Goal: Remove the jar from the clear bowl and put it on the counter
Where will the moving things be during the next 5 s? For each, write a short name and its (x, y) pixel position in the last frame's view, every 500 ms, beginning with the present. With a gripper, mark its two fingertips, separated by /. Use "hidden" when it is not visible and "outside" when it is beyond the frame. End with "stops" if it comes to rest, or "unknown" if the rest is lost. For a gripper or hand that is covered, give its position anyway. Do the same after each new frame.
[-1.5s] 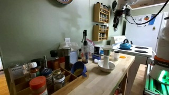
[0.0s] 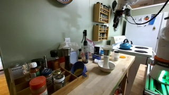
gripper: (116, 28)/(114, 27) (116, 28)/(114, 27) (116, 28)/(114, 27) (116, 28)/(114, 27) (116, 28)/(114, 27) (116, 28)/(114, 27) (113, 31)/(110, 31) (111, 42)/(109, 44) (112, 42)/(109, 44) (116, 47)/(114, 48) (118, 50)/(115, 52)

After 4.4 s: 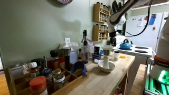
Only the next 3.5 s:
small glass jar with black lid: (116, 56) (116, 56) (116, 56) (116, 55) (113, 49) (111, 44) hidden hidden
gripper: (115, 46)/(113, 47) (117, 50)/(115, 51) (119, 52)/(116, 53) (118, 53)/(116, 54) (116, 47)/(114, 48) (111, 42)/(109, 43) (107, 47)/(106, 48) (108, 50)/(106, 51)

